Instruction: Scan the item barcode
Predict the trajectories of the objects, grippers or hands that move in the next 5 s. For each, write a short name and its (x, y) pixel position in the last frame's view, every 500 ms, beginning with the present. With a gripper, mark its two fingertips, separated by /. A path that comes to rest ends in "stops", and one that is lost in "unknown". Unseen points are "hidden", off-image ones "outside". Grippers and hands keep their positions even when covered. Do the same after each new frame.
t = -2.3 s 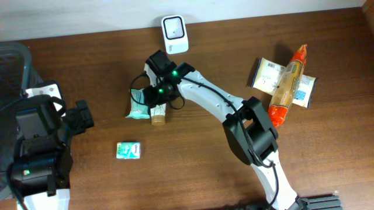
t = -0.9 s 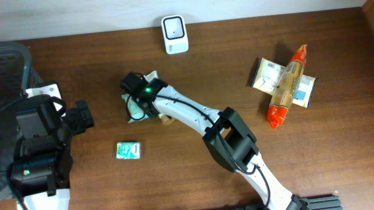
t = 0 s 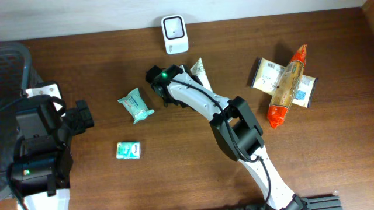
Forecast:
white tube with gold cap: (203, 82) (196, 92) (201, 90) (208, 88) (216, 86) (209, 88) (202, 93) (203, 94) (196, 98) (206, 94) (217, 88)
right gripper: (182, 104)/(191, 92) (161, 127)/(169, 116) (188, 100)/(194, 93) (205, 85)/(210, 80) (207, 88)/(215, 83) (196, 103)/(205, 95) (181, 106)/(192, 99) (192, 102)/(204, 94) (189, 111)/(205, 101) (202, 107)/(216, 97) (208, 97)/(219, 87)

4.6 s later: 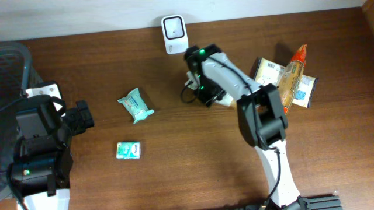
white tube with gold cap: (211, 92) (218, 88) (223, 84) (225, 82) (223, 85) (211, 89) (211, 87) (210, 87) (197, 92) (167, 103) (185, 63)
right gripper: (207, 104)/(221, 94) (208, 95)/(219, 85) (203, 103)/(216, 96) (223, 99)/(236, 91) (237, 93)/(248, 83) (202, 114)/(222, 107) (204, 90)/(208, 79) (205, 95)/(209, 85) (196, 102)/(199, 94) (169, 112)/(172, 106) (185, 80)/(188, 76)

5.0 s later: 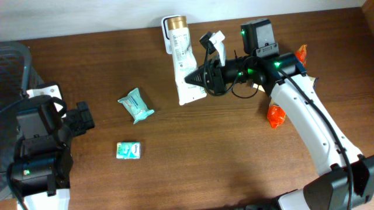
white tube with gold cap: (185, 63) (174, 14) (180, 21) (185, 27) (211, 40) (309, 96) (328, 118) stops
teal wipes packet: (136, 106) (136, 106) (136, 106) (136, 106) (136, 106) (136, 106) (136, 106) (136, 106) (137, 102) (153, 100) (179, 99)
right gripper: (185, 80)/(188, 76) (180, 26)/(186, 22) (186, 32)/(192, 27) (192, 37)/(198, 32) (212, 51)/(219, 46) (280, 95)/(288, 90) (207, 77)/(209, 64) (140, 102)/(139, 89) (142, 111)/(140, 98) (152, 118)/(152, 105) (166, 128)/(170, 117)

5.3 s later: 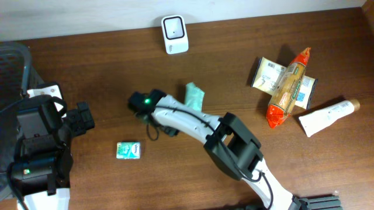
teal wipes packet: (193, 99) (185, 105) (176, 109) (178, 107) (173, 109) (170, 104) (188, 49) (184, 12) (180, 22) (178, 26) (170, 36)
right gripper: (173, 134)/(179, 124) (180, 92)/(189, 89) (175, 121)/(188, 115) (182, 99)/(182, 86) (178, 103)/(181, 96) (177, 100)/(181, 94) (197, 55)/(199, 49) (192, 19)/(196, 15) (184, 25)/(188, 21) (181, 27)/(185, 24) (178, 37)/(182, 32)

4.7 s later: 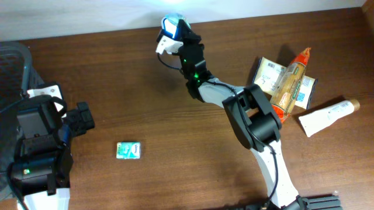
teal wipes packet: (176, 23) (164, 46) (245, 64) (292, 93) (301, 100) stops
small green tissue pack: (129, 151) (129, 151) (129, 151) (129, 151) (129, 151) (129, 151) (128, 151) (130, 147) (144, 135) (143, 136) (139, 128)
right gripper: (179, 25)/(184, 22) (177, 46)/(180, 42) (257, 66)/(260, 61) (293, 83)/(299, 80) (216, 106)/(219, 98) (135, 130)/(133, 118) (135, 150)/(130, 140) (143, 141)/(140, 130) (159, 117)/(159, 107) (148, 136)/(144, 126) (148, 131)/(148, 125)

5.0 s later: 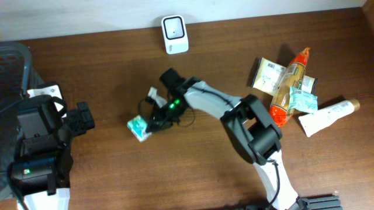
small green tissue pack: (139, 128) (154, 84) (195, 42) (187, 9) hidden hidden hidden hidden (273, 81) stops
right gripper: (148, 131)/(148, 125) (164, 90)/(165, 86) (200, 53)/(201, 49) (190, 18)/(191, 13) (178, 19)/(183, 16) (176, 23)/(182, 21) (205, 41)/(212, 41) (241, 61)/(249, 64) (271, 75)/(281, 78) (281, 61)/(287, 54) (288, 50)/(291, 34)

